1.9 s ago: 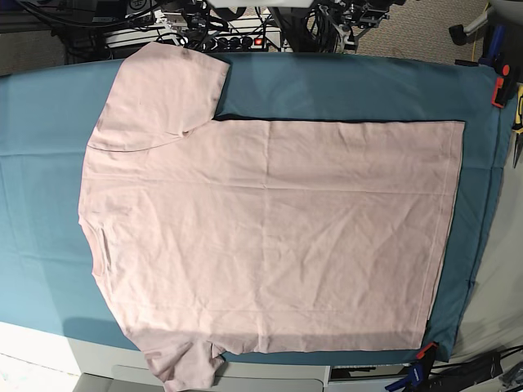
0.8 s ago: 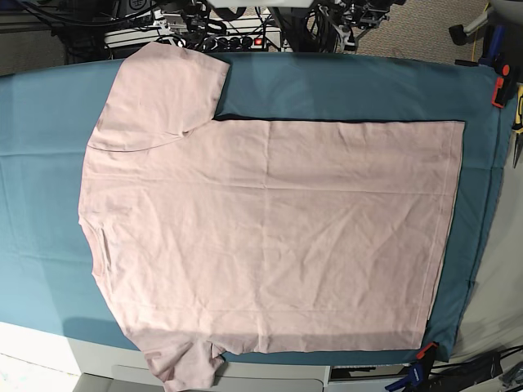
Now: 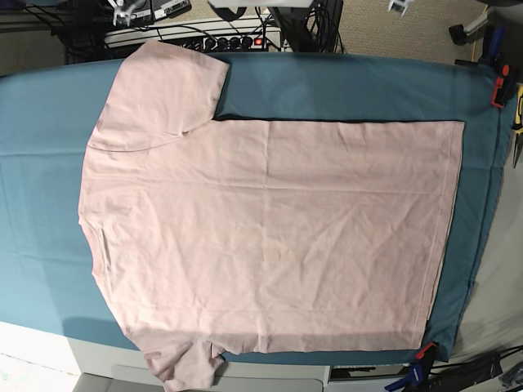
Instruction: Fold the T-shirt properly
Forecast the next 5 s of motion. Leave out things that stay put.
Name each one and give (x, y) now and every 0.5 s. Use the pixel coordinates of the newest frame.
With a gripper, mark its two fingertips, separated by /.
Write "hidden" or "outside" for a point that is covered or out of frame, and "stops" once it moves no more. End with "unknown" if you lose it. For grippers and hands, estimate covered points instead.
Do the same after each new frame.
robot's left gripper: outside (410, 10)/(408, 9) (430, 63)/(429, 62) (434, 73)/(433, 72) (436, 78)/(434, 76) (436, 77)/(434, 76) (437, 84)/(433, 81) (466, 121)/(450, 114) (472, 142)/(459, 141) (465, 146)/(455, 148) (457, 141)/(449, 142)
robot's right gripper: outside (93, 39)/(93, 39) (81, 108)/(81, 108) (97, 95)/(97, 95) (111, 94)/(100, 90) (119, 88)/(109, 85) (145, 89)/(136, 87) (142, 83)/(142, 83) stops

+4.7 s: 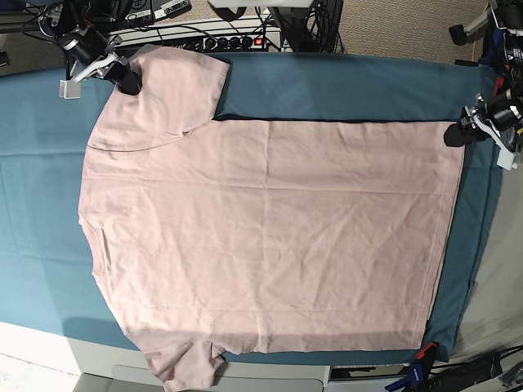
pink T-shirt: (258, 223) (258, 223) (258, 223) (258, 215) (258, 205) (257, 194) (256, 187) (257, 183) (253, 170) (252, 163) (251, 160)
robot's left gripper: (458, 141)/(448, 143) (455, 140)/(450, 140) (451, 137)/(450, 137) (449, 136)/(448, 136) (445, 122)/(444, 122) (462, 105)/(461, 105) (462, 98)/(461, 98) (459, 84)/(458, 84) (447, 66)/(446, 66) (458, 64)/(457, 64) (455, 55)/(454, 54)
robot's right gripper: (142, 83)/(142, 83) (142, 83)/(142, 83) (143, 83)/(143, 83) (143, 71)/(143, 72) (110, 64)/(110, 64) (115, 49)/(114, 49) (118, 30)/(118, 30) (114, 27)/(114, 27) (109, 17)/(108, 17) (100, 10)/(100, 10) (107, 4)/(107, 4)

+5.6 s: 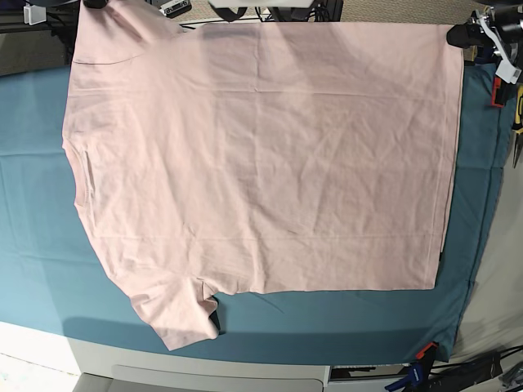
pink T-shirt: (250, 155) (250, 156) (250, 164) (251, 177) (251, 187) (250, 198) stops
robot's left gripper: (454, 46)/(453, 46) (453, 49)/(452, 48) (448, 76)/(447, 76) (454, 119)/(452, 118) (458, 129)/(457, 129) (459, 136)/(458, 136) (461, 137)/(460, 137) (467, 150)/(465, 150) (476, 157)/(468, 153) (487, 161)/(471, 157) (487, 160)/(471, 155)
robot's right gripper: outside outside (106, 31)/(105, 32) (81, 90)/(80, 90) (113, 124)/(112, 124) (128, 152)/(127, 153) (130, 168)/(130, 168) (129, 171)/(128, 171) (129, 174)/(124, 174) (128, 176)/(114, 176) (72, 127)/(62, 123)

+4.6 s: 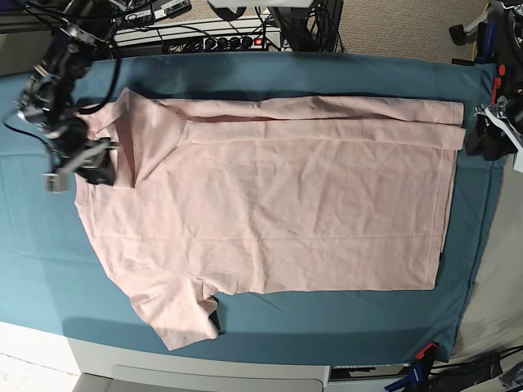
robot's right gripper: (118, 174)/(105, 174) (78, 121)/(67, 117) (131, 118)/(118, 117) (113, 131)/(97, 137) (130, 124)/(114, 131) (120, 127)/(103, 133) (136, 122)/(120, 129) (139, 123)/(122, 129) (115, 128)/(113, 128) (141, 178)/(140, 178) (165, 212)/(164, 212)

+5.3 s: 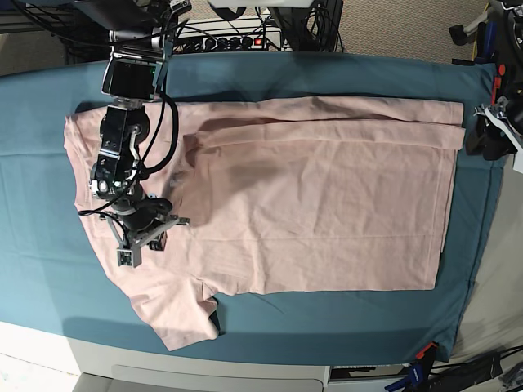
robot's left gripper: (487, 161)/(471, 156) (487, 160)/(471, 155) (487, 160)/(471, 155) (485, 156)/(469, 151) (485, 154)/(469, 149) (484, 154)/(468, 150) (484, 155)/(468, 150) (484, 155)/(468, 150) (480, 127)/(467, 126) (479, 115)/(467, 116) (447, 122)/(436, 122)
robot's right gripper: (165, 238)/(164, 238) (172, 241)/(162, 240) (149, 240)/(125, 237) (99, 210)/(76, 208) (58, 158)/(42, 150) (70, 122)/(64, 113) (78, 133)/(70, 124) (95, 138)/(87, 129) (96, 129)/(95, 128) stops

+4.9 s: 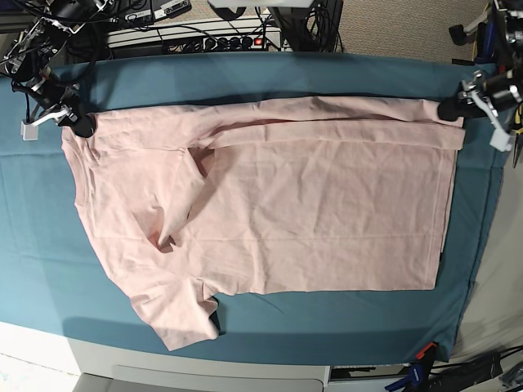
pink T-shirt: (253, 203) (253, 203) (253, 200) (247, 180) (246, 178) stops
robot's left gripper: (454, 118)/(443, 118) (442, 120)/(439, 120) (439, 110)/(438, 109) (446, 102)/(445, 102) (446, 95)/(445, 94) (446, 93)/(445, 93) (445, 89)/(444, 89) (450, 91)/(441, 89) (495, 99)/(483, 98) (512, 114)/(500, 112) (511, 167)/(497, 164)
robot's right gripper: (96, 129)/(95, 128) (96, 129)/(95, 128) (96, 118)/(95, 117) (86, 91)/(86, 91) (84, 89)/(83, 89) (84, 89)/(83, 89) (83, 87)/(83, 87) (82, 91)/(78, 87) (69, 88)/(63, 85) (39, 110)/(33, 106) (28, 184)/(21, 180)

